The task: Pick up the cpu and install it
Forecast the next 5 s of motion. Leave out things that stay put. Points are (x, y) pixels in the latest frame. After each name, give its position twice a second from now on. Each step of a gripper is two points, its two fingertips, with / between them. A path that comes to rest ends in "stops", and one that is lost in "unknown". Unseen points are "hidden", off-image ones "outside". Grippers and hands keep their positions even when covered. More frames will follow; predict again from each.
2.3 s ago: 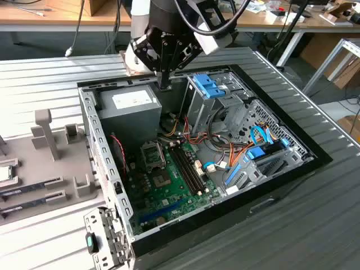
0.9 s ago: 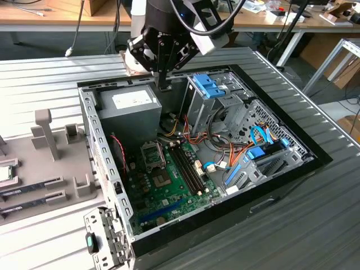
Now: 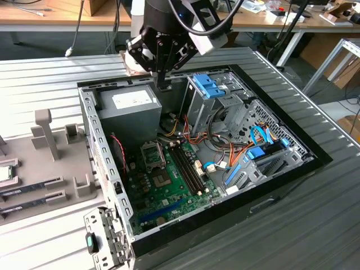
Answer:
gripper: (158, 85)/(158, 85) (157, 85)/(157, 85) (156, 86)/(156, 86) (155, 86)/(155, 86) (154, 86)/(154, 86) (153, 86)/(153, 86) (152, 86)/(151, 86) (150, 86)/(150, 86) (149, 86)/(148, 87) stops

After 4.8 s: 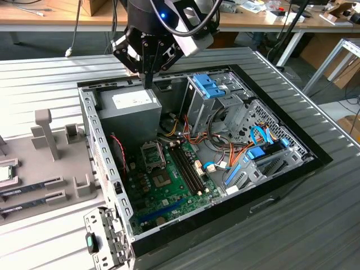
gripper: (147, 87)/(146, 87) (146, 87)/(146, 87) (145, 87)/(145, 87) (144, 87)/(144, 87) (143, 87)/(143, 87) (141, 87)/(141, 87) (140, 88)/(140, 88) (139, 88)/(138, 88) (137, 88)/(137, 88) (136, 88)/(135, 88) (134, 88)/(134, 88)

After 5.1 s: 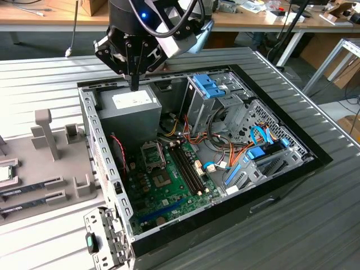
gripper: (133, 88)/(133, 88) (131, 89)/(131, 89) (129, 89)/(128, 89) (126, 89)/(126, 89) (124, 90)/(124, 90) (121, 90)/(121, 90) (119, 90)/(119, 90) (117, 90)/(116, 91) (115, 91)/(114, 91) (112, 91)/(112, 91) (110, 91)/(110, 91)

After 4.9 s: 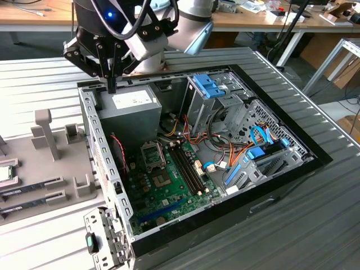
gripper: (111, 91)/(111, 91) (107, 92)/(107, 92) (105, 92)/(105, 92) (103, 92)/(103, 92) (102, 92)/(102, 92) (101, 92)/(101, 92) (101, 92)/(100, 92) (100, 93)/(100, 93) (99, 93)/(99, 93) stops

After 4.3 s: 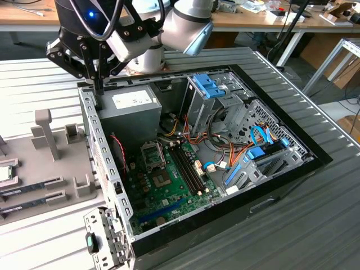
gripper: (99, 93)/(98, 93) (98, 93)/(97, 93) (97, 93)/(96, 93) (95, 93)/(95, 93) (94, 93)/(94, 93) (93, 93)/(93, 93) (92, 94)/(91, 94) (91, 94)/(90, 94) (89, 94)/(89, 94) stops

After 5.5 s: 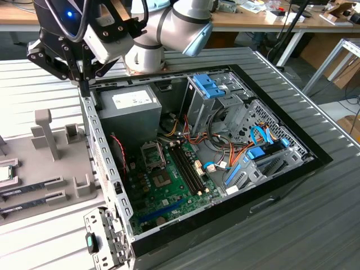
gripper: (86, 94)/(85, 94) (84, 95)/(84, 95) (83, 95)/(82, 95) (82, 95)/(82, 95) (81, 95)/(81, 95) (80, 95)/(80, 95) (80, 95)/(79, 95) (79, 95)/(78, 95) (77, 96)/(77, 96) (76, 96)/(76, 96) (75, 96)/(74, 96)

